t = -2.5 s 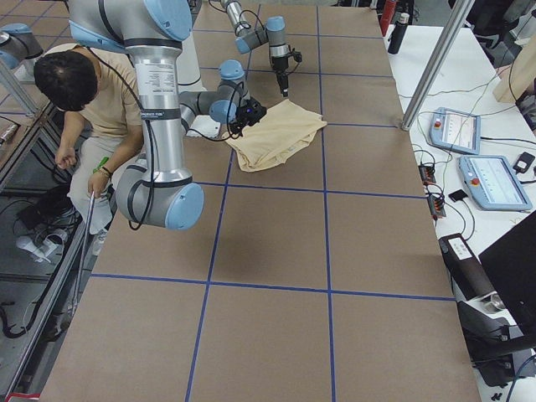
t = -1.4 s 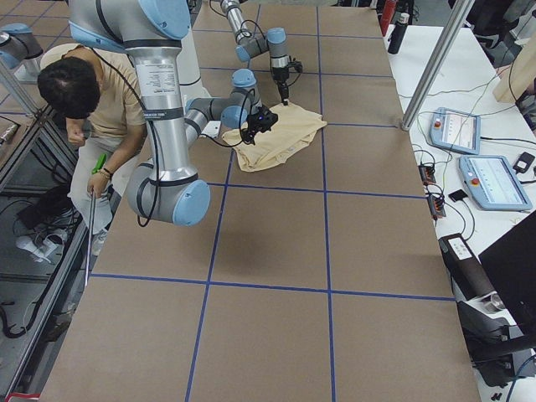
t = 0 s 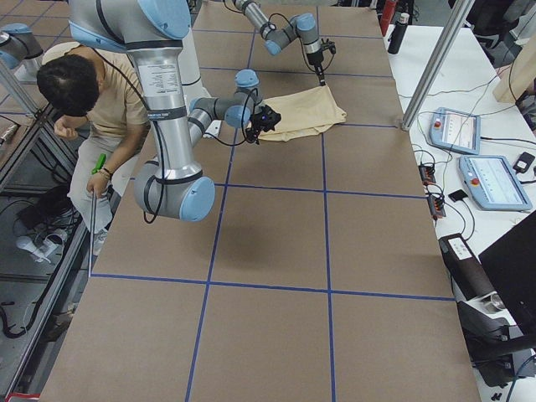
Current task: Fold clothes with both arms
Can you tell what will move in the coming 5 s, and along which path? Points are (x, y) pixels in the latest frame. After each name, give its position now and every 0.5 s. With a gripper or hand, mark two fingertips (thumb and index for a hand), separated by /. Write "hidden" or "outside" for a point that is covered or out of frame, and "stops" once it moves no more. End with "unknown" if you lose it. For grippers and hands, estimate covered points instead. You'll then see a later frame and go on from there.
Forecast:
green-handled reacher pole: (92, 220) (91, 220) (91, 220) (89, 226) (85, 232) (82, 239) (77, 244) (72, 249) (70, 250) (68, 250) (64, 250)
hand on the left: (75, 132)/(71, 138) (84, 168)/(80, 176) (89, 170)/(85, 178) (93, 170)/(88, 177) (95, 169)/(90, 177) (98, 169)/(92, 177) stops
robot's left gripper: (326, 86)/(326, 86) (337, 82)/(338, 85) (334, 76)/(336, 80) (333, 76)/(335, 80) (333, 76)/(335, 80) (333, 76)/(335, 80) (333, 76)/(335, 80) (332, 76)/(334, 80) (332, 76)/(333, 80) (323, 76)/(325, 79) (284, 80)/(288, 82)
robot's right gripper: (273, 131)/(259, 144) (272, 128)/(257, 140) (264, 125)/(249, 135) (267, 124)/(252, 135) (268, 125)/(256, 134) (268, 126)/(256, 135) (269, 126)/(257, 135) (268, 127)/(259, 134) (263, 129)/(262, 129) (261, 126)/(261, 127) (249, 126)/(249, 126)

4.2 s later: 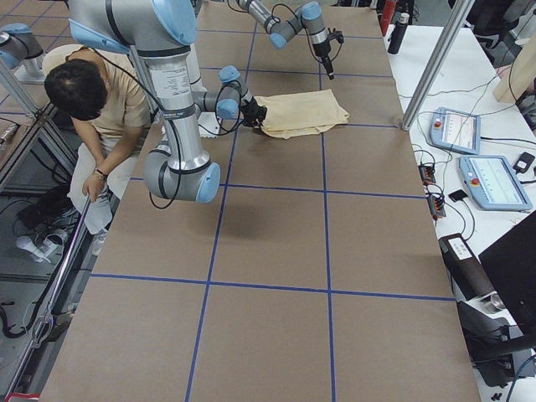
pale yellow shirt: (300, 114) (295, 115) (291, 116) stops
robot's left gripper: (331, 76)/(333, 80) (308, 77)/(311, 79) (266, 82)/(270, 84) (250, 92)/(254, 94) (246, 96)/(250, 99) (242, 99)/(244, 101) stops
robot's right gripper: (263, 128)/(262, 129) (255, 125)/(254, 126) (248, 126)/(247, 126) stops

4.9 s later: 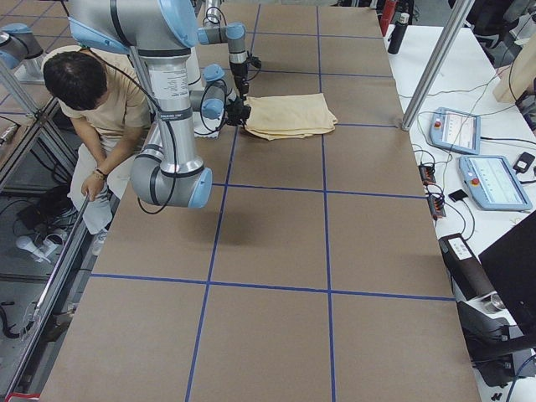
pale yellow shirt: (289, 116) (288, 116) (286, 115) (283, 113) (291, 115) (296, 116) (300, 116) (305, 116) (310, 116) stops
robot's left gripper: (243, 99)/(245, 101) (244, 100)/(244, 100) (242, 92)/(242, 93) (242, 80)/(243, 80) (268, 78)/(268, 78) (292, 80)/(292, 81) (309, 85)/(309, 85) (323, 84)/(323, 85) (327, 73)/(332, 78) (322, 61)/(324, 67) (320, 36)/(316, 41)
robot's right gripper: (247, 127)/(246, 128) (246, 127)/(245, 128) (243, 126)/(243, 126) (248, 111)/(248, 111) (281, 111)/(280, 111) (305, 117)/(304, 117) (317, 119)/(316, 119) (331, 119)/(330, 120) (355, 117)/(343, 126) (363, 140)/(350, 154) (360, 180)/(355, 201)

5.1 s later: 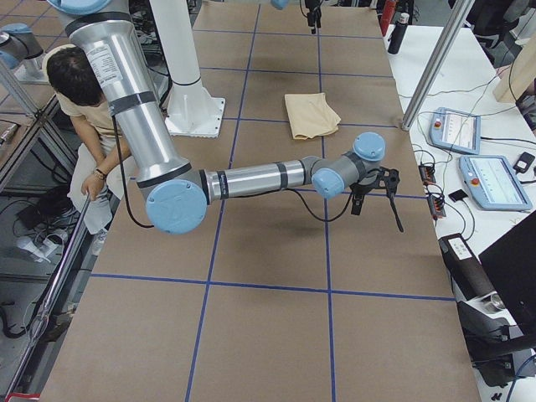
robot's left gripper: (320, 32)/(315, 38) (318, 7)/(310, 14) outside outside outside outside outside outside outside outside outside
robot's right gripper: (360, 186)/(355, 207) (342, 237)/(345, 263) (333, 246)/(339, 274) (321, 249)/(326, 277) (317, 249)/(322, 277) (311, 251)/(315, 279) (308, 250)/(310, 280) (292, 251)/(295, 279) stops

